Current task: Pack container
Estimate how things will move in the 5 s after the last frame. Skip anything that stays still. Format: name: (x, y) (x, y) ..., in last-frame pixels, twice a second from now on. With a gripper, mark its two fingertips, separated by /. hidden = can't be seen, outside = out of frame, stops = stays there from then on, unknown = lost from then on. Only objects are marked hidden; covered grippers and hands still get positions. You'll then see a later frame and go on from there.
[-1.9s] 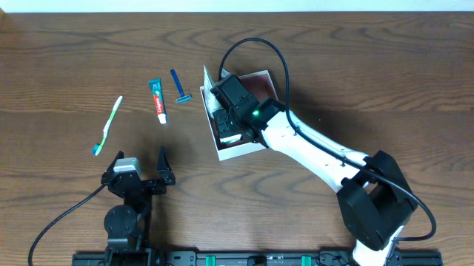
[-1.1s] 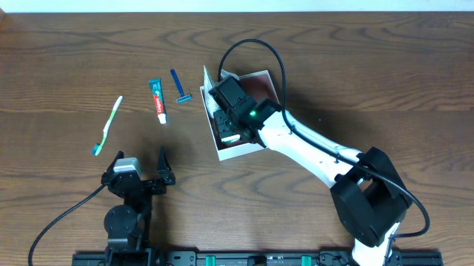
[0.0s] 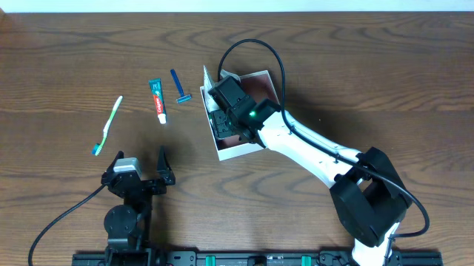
robot's right gripper: (217, 122)/(238, 118) (223, 116)/(227, 115) (222, 114)/(224, 114) (221, 117)/(225, 116) (220, 113)/(220, 113) (216, 110)/(216, 110) (215, 123)/(226, 118) (218, 118)/(237, 111) (282, 88)/(302, 86) (284, 93)/(289, 92) (277, 96)/(291, 93)

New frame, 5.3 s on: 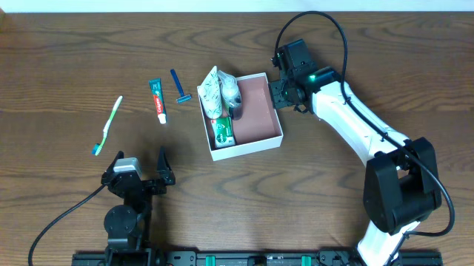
white leaf-patterned tube: (210, 93) (210, 93) (210, 93) (210, 93) (212, 94) (216, 94) (216, 90) (216, 84) stops
robot's right gripper: (274, 94)/(292, 90) (271, 89)/(290, 84) (273, 93)/(286, 89) (272, 99)/(284, 95) (276, 100)/(276, 100) (280, 100)/(280, 100) (280, 103)/(280, 103) (275, 104)/(282, 105) (263, 99)/(292, 101) (282, 77)/(323, 69) (305, 97)/(349, 87)

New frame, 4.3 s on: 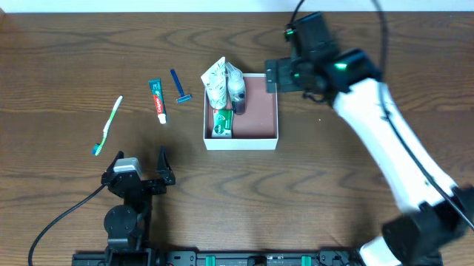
robot's left gripper: (123, 146)/(164, 144) (123, 146)/(164, 144) (123, 146)/(164, 144) (122, 145)/(163, 144) (121, 145)/(162, 144) (146, 142)/(185, 152) (148, 142)/(186, 152) (127, 123)/(169, 124) (123, 110)/(169, 114) (124, 106)/(169, 108) (122, 91)/(161, 84)
robot's right gripper: (269, 75)/(308, 72) (299, 90)/(342, 80) (328, 93)/(375, 89) (358, 84)/(406, 88) (358, 88)/(406, 91) stops

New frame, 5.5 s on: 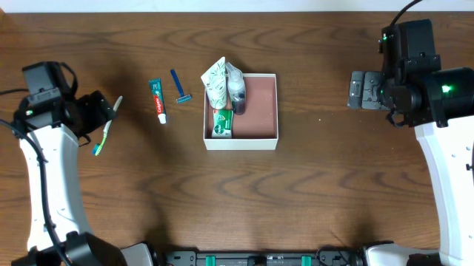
green and white toothbrush: (107, 126) (107, 126) (107, 126) (107, 126) (109, 126) (112, 125) (116, 125) (118, 125) (113, 117) (131, 72) (199, 57)
robot's left gripper: (69, 117)/(104, 97) (79, 119)/(110, 101) (77, 107)/(109, 92) (84, 110)/(116, 97) (96, 113)/(127, 102) (105, 116)/(125, 109) (112, 121)/(123, 115) (118, 120)/(119, 120) (118, 119)/(118, 119) (114, 66)/(115, 66) (210, 65)/(211, 65)

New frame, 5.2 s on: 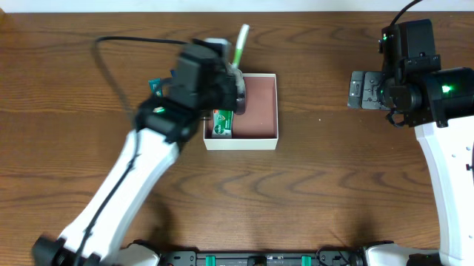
green and white toothbrush: (236, 64) (257, 74) (261, 82) (261, 90) (260, 97) (262, 108) (262, 113) stops
robot's left gripper: (242, 71)/(242, 71) (265, 83)/(266, 83) (259, 95)/(260, 95) (265, 100)/(266, 100) (264, 105)/(265, 105) (258, 105)/(271, 105) (258, 104)/(271, 104) (163, 90)/(188, 85) (131, 78)/(154, 72) (146, 93)/(167, 89) (153, 97)/(171, 94)

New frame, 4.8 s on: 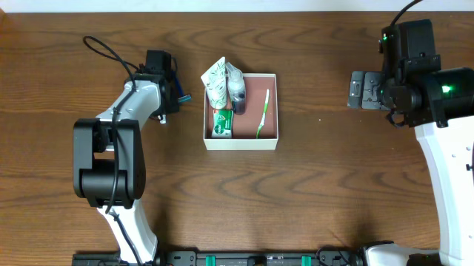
small Colgate toothpaste tube: (158, 100) (158, 86) (159, 71) (174, 63) (247, 84) (258, 96) (254, 106) (249, 116) stops
robot's left gripper: (151, 99)/(171, 96) (160, 96)/(165, 96) (157, 85)/(162, 84) (186, 62)/(192, 62) (260, 88)/(265, 89) (271, 100)/(273, 101) (265, 94)/(281, 98) (197, 53)/(221, 55) (155, 50)/(175, 46) (166, 57)/(187, 53) (165, 67)/(184, 62)

